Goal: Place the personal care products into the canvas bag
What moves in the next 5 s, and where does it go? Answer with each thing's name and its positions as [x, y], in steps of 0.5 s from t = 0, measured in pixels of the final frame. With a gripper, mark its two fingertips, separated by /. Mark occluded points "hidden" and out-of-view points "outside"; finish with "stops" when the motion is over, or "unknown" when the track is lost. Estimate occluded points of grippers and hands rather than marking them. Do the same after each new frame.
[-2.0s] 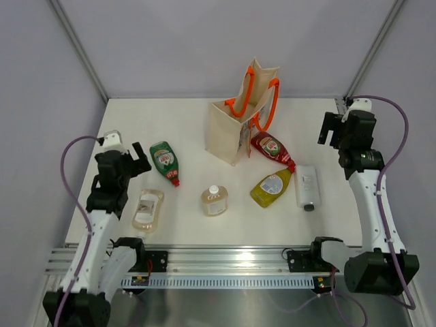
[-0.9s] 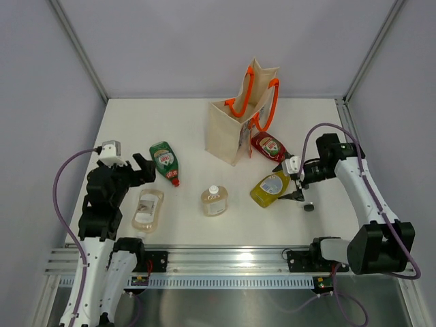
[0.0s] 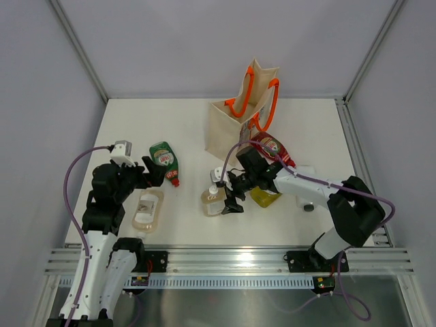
clear amber bottle with white cap: [214, 200] [213, 200] [219, 184] [238, 111] [260, 76] [241, 107] stops
green bottle with red cap: [165, 162] [165, 162] [165, 162] [165, 162] [165, 162] [165, 162] [165, 162] [165, 162] [166, 161] [173, 161] [183, 162]
robot's left gripper: [144, 167]/[166, 167] [140, 170]/[162, 168] [141, 170]/[163, 167] [146, 167]/[165, 161] [147, 169]/[166, 162] [150, 172]/[168, 163] [152, 179]/[169, 165] [153, 162]/[171, 151] [155, 161]/[173, 152] [168, 155]/[173, 152] [182, 165]/[186, 161]
robot's right gripper: [222, 212]/[217, 190] [212, 206]/[208, 194] [215, 185]/[216, 175] [253, 74]/[262, 68] [262, 69]/[273, 69] [232, 94]/[243, 89] [235, 94]/[253, 86] [243, 91]/[256, 76] [251, 127]/[260, 111] [254, 132]/[263, 115] [249, 158]/[253, 143]

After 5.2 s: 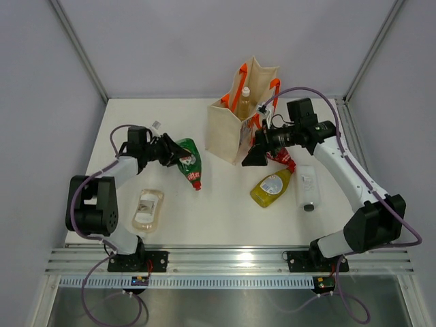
green bottle with red cap: [189, 162] [196, 156] [198, 149] [197, 142] [214, 110] [242, 85] [249, 95] [245, 109] [245, 119] stops
clear amber bottle with white cap: [147, 212] [147, 212] [147, 212] [147, 212] [147, 212] [147, 212] [147, 212] [147, 212] [147, 212] [151, 214] [167, 208]
robot's left gripper: [187, 158]/[190, 154] [197, 148]/[198, 145] [198, 143]/[199, 140] [196, 137]/[197, 128] [171, 130]/[182, 122] [136, 160]/[158, 150] [124, 181]/[146, 168] [123, 194]/[146, 182] [137, 201]/[161, 195] [140, 212]/[164, 207] [156, 211]/[176, 204]
robot's right gripper: [242, 163]/[248, 153] [209, 154]/[220, 155] [193, 154]/[203, 156] [192, 150]/[194, 152] [207, 122]/[208, 124] [250, 82]/[255, 86] [243, 98]/[251, 102] [237, 81]/[254, 86] [239, 111]/[248, 99] [244, 145]/[247, 133] [246, 146]/[249, 133]

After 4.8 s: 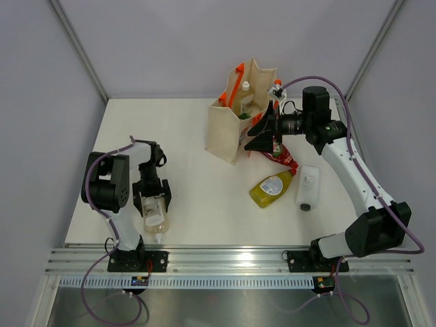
clear amber bottle with white cap: [155, 216] [182, 198] [196, 184] [209, 178] [209, 178] [206, 177] [200, 167] [194, 145] [191, 123] [222, 91] [247, 89]
robot's left gripper: [145, 215]/[166, 211] [176, 202]/[192, 190] [193, 185]/[203, 171] [204, 179]/[211, 164] [204, 180]/[209, 165] [200, 179]/[208, 162] [194, 173]/[204, 157] [187, 148]/[196, 134] [185, 137]/[194, 126] [178, 131]/[190, 123] [145, 138]/[165, 131]
robot's right gripper: [245, 147]/[248, 134] [247, 151]/[248, 137] [214, 187]/[225, 175] [200, 179]/[216, 169] [207, 178]/[212, 174] [204, 176]/[209, 172] [198, 172]/[202, 170] [192, 146]/[195, 146] [193, 125]/[194, 127] [214, 95]/[214, 97] [255, 79]/[262, 83]

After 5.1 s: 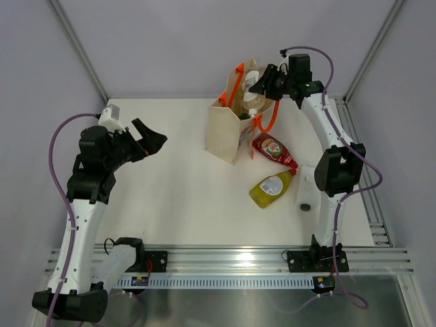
red bottle with red cap: [274, 149] [274, 149] [274, 149] [273, 149] [270, 147] [268, 150] [268, 157] [262, 158] [259, 161] [252, 164] [251, 168]
yellow bottle with red cap: [271, 188] [271, 188] [271, 188] [271, 188] [271, 188] [271, 188] [271, 189] [270, 193] [269, 196] stops
robot's left gripper: [146, 144]/[165, 136] [165, 151]/[183, 147] [179, 174]/[197, 173] [181, 173]/[199, 172] [180, 180]/[197, 177] [181, 178]/[198, 175] [182, 177]/[200, 174] [184, 177]/[201, 174] [187, 178]/[204, 175] stops
robot's right gripper: [250, 90]/[258, 93] [243, 84]/[261, 78] [280, 134]/[295, 125] [274, 154]/[288, 143] [268, 154]/[281, 143] [267, 159]/[280, 146] [269, 162]/[276, 154] [270, 161]/[270, 161] [265, 165]/[266, 164] [255, 172]/[261, 165] [249, 176]/[257, 168]

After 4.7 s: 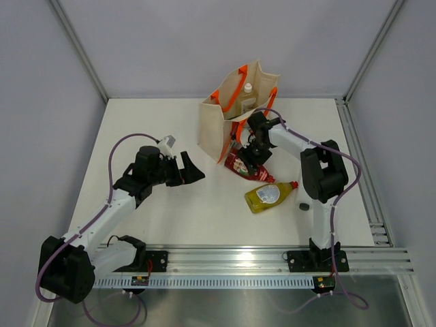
red bottle with red cap: [247, 168] [254, 168] [264, 162] [278, 153] [303, 144] [313, 135] [315, 130] [315, 128] [305, 135] [285, 126] [262, 122]
robot's right gripper: [251, 175]/[259, 166] [251, 178]/[259, 171] [270, 170]/[278, 166] [279, 158]/[288, 154] [305, 147]/[313, 144] [312, 138]/[319, 135] [311, 139]/[326, 137] [314, 139]/[320, 138] [298, 144]/[303, 148] [300, 105]/[303, 108] [251, 84]/[252, 87]

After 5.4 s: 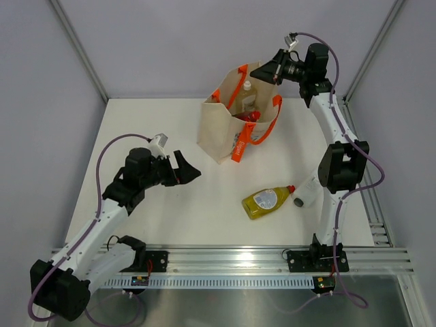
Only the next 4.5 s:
yellow bottle with red cap: [266, 202] [266, 202] [266, 202] [265, 201] [260, 202] [249, 206] [246, 211] [240, 209] [230, 204] [232, 193]
robot's left gripper: [183, 174]/[200, 172] [195, 169]/[214, 171] [244, 176]/[259, 192] [260, 192]/[272, 208] [258, 193]/[271, 210] [240, 201]/[254, 208] [240, 208]/[252, 214] [246, 211]/[251, 214] [229, 205]/[235, 207] [232, 204]/[237, 204]
robot's right gripper: [250, 75]/[250, 75] [252, 85]/[259, 80] [288, 145]/[296, 136] [292, 161]/[302, 151] [291, 157]/[300, 149] [290, 160]/[298, 153] [289, 172]/[296, 165] stops

